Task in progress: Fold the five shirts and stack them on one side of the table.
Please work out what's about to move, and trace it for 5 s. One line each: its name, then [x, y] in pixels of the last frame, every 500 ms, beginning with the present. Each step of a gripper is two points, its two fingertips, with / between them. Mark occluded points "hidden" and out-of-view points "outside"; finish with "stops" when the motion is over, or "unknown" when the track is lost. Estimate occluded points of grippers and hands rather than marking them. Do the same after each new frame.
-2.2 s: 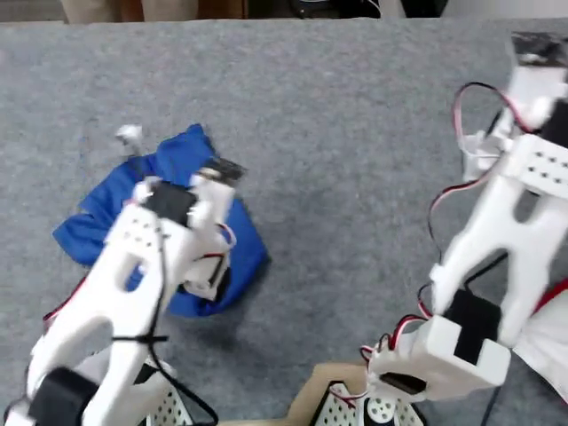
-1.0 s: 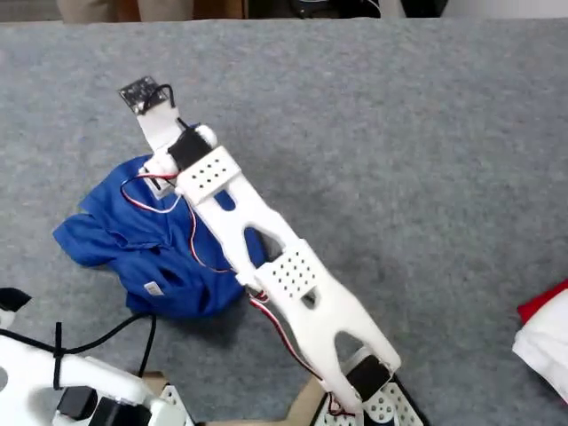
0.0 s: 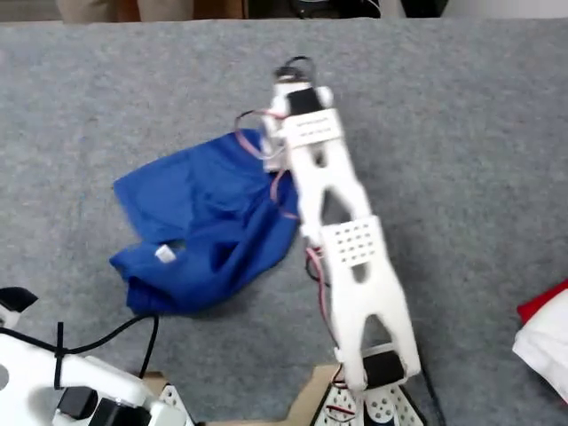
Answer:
blue T-shirt: [209, 222] [256, 223] [260, 222] [265, 222] [262, 222] [255, 221] [262, 217] [288, 205] [302, 200] [300, 199] [297, 197]
left gripper: [37, 298]/[4, 321] [58, 287]/[18, 312] [64, 286]/[24, 312] [71, 286]/[30, 311] [72, 284]/[31, 310] [82, 282]/[39, 306] [123, 277]/[73, 294] [183, 239]/[129, 256] [216, 190]/[169, 207] [216, 174]/[183, 186] [204, 178]/[187, 182]
right gripper: [287, 171]/[296, 170] [356, 200]/[365, 199] [290, 193]/[303, 191] [224, 187]/[241, 183] [206, 181]/[217, 178] [236, 159]/[245, 157] [326, 123]/[335, 123] [416, 115]/[425, 117] [441, 116]/[450, 119] stops

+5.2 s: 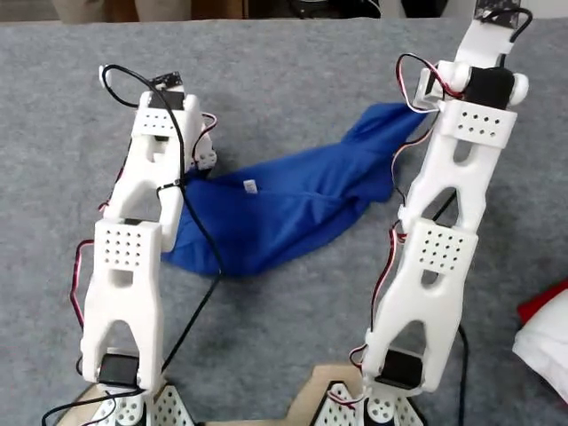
blue T-shirt: [296, 196] [292, 169] [311, 93] [302, 125] [316, 213] [299, 188] [286, 169] [289, 169] [288, 174] [296, 192] [304, 207]
left gripper: [199, 179]/[189, 181] [185, 117]/[176, 120] [165, 51]/[156, 59] [99, 12]/[89, 20] outside outside [136, 91]/[127, 96] [159, 106]/[150, 110] [160, 121]/[151, 126] [185, 174]/[176, 175] [192, 217]/[183, 215]
right gripper: [438, 116]/[447, 119] [421, 94]/[430, 96] [444, 11]/[453, 12] [485, 7]/[496, 9] outside outside [385, 11]/[394, 11] [373, 5]/[382, 5] [376, 18]/[385, 18] [393, 74]/[402, 75] [410, 120]/[419, 122]

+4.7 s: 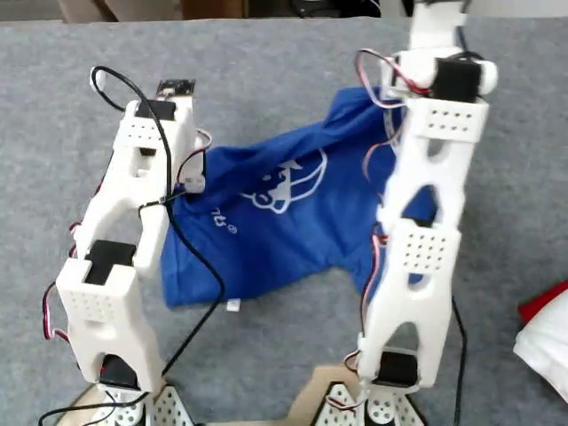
blue T-shirt: [300, 199] [306, 213] [314, 220] [316, 223] [312, 227] [307, 231] [305, 232] [304, 231] [303, 229] [303, 226] [302, 223]
left gripper: [195, 195]/[186, 195] [190, 231]/[181, 229] [189, 264]/[179, 262] [190, 276]/[179, 274] [198, 272]/[174, 271] [205, 235]/[168, 240] [214, 209]/[176, 218] [220, 199]/[181, 207] [220, 191]/[181, 199] [213, 188]/[173, 195] [205, 185]/[165, 191]
right gripper: [400, 96]/[409, 98] [416, 136]/[425, 138] [438, 176]/[447, 178] [450, 211]/[459, 214] [447, 235]/[456, 238] [445, 257]/[457, 261] [439, 250]/[455, 254] [428, 225]/[446, 227] [421, 200]/[440, 201] [421, 178]/[441, 178] [421, 155]/[442, 156]

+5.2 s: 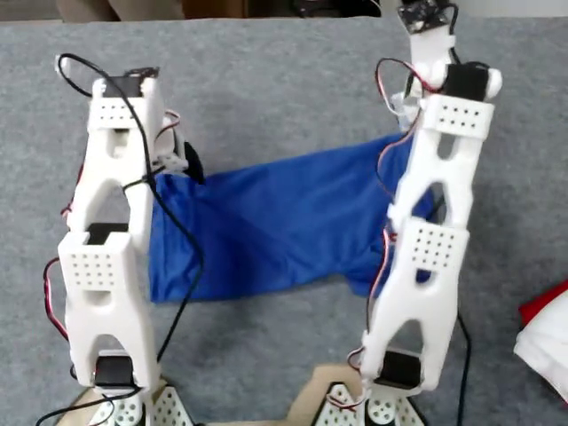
left gripper: [202, 184]/[162, 189] [195, 175]/[153, 181] [195, 172]/[152, 179] [195, 172]/[152, 179] [195, 172]/[152, 179] [195, 172]/[152, 179] [195, 172]/[152, 179] [195, 172]/[152, 179] [195, 172]/[152, 179] [189, 171]/[145, 179] [180, 173]/[144, 181]
right gripper: [422, 146]/[442, 146] [422, 213]/[445, 209] [409, 233]/[435, 231] [403, 251]/[437, 252] [393, 284]/[426, 283] [394, 277]/[424, 279] [396, 270]/[422, 274] [390, 280]/[423, 283] [413, 288]/[443, 280] [432, 301]/[456, 283] [427, 268]/[444, 252]

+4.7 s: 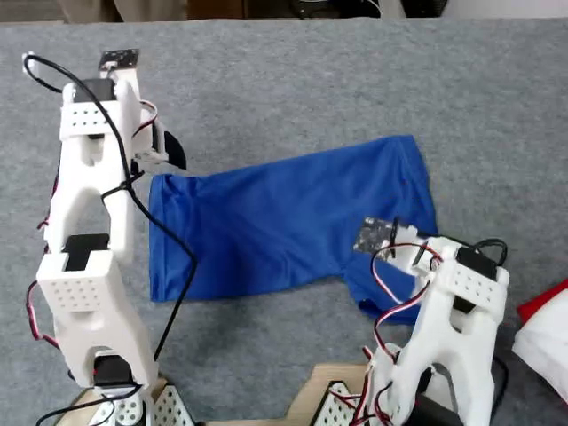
blue T-shirt: [301, 225] [300, 224] [299, 223] [298, 203] stops
left gripper: [186, 170]/[140, 179] [176, 175]/[147, 182] [166, 181]/[154, 185] [167, 173]/[156, 177] [175, 174]/[158, 177] [184, 174]/[160, 177] [195, 179]/[166, 181] [220, 203]/[184, 201] [197, 178]/[153, 178] [158, 172]/[114, 178] [120, 167]/[75, 179]
right gripper: [435, 309]/[456, 288] [422, 241]/[437, 229] [409, 174]/[417, 169] [405, 148]/[413, 143] [405, 147]/[415, 141] [406, 146]/[417, 140] [405, 149]/[424, 141] [401, 189]/[424, 179] [431, 226]/[452, 201] [418, 248]/[436, 225] [406, 271]/[420, 249]

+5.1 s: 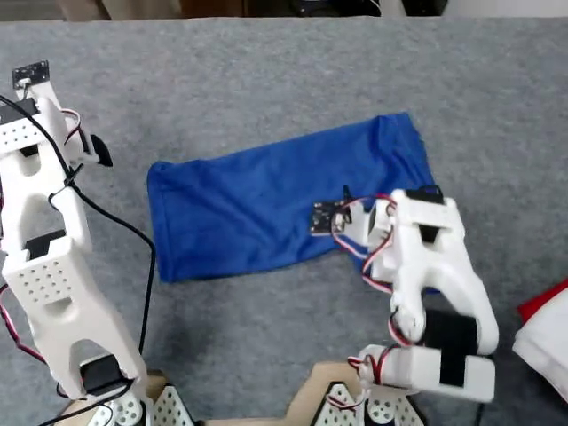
right gripper: [403, 275]/[417, 254] [402, 266]/[410, 255] [396, 229]/[403, 220] [390, 168]/[397, 160] [384, 151]/[391, 138] [393, 175]/[407, 151] [392, 205]/[409, 181] [388, 182]/[399, 165] [378, 154]/[386, 142] [387, 148]/[397, 134] [415, 162]/[434, 141]

